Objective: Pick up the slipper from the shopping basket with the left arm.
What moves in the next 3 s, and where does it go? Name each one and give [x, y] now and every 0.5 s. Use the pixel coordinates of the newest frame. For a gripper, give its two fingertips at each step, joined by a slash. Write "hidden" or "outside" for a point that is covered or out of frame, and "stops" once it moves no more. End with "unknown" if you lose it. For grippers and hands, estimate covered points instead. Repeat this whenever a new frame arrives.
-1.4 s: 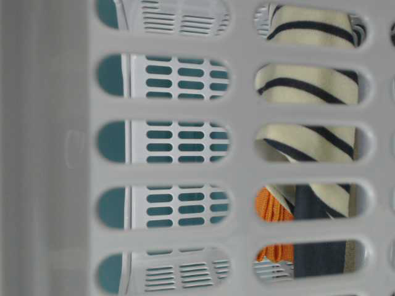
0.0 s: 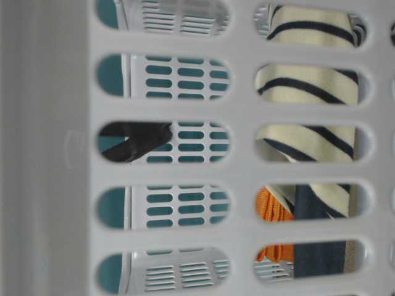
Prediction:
cream and navy striped slipper: [318, 148] [320, 147] [322, 146] [141, 155] [88, 159] [83, 160] [96, 150]
black robot gripper: [172, 124]/[172, 133] [293, 103]/[286, 119] [311, 105]/[306, 117] [126, 114]/[123, 124] [72, 117]/[69, 127] [67, 119]/[64, 129] [81, 109]/[78, 119]

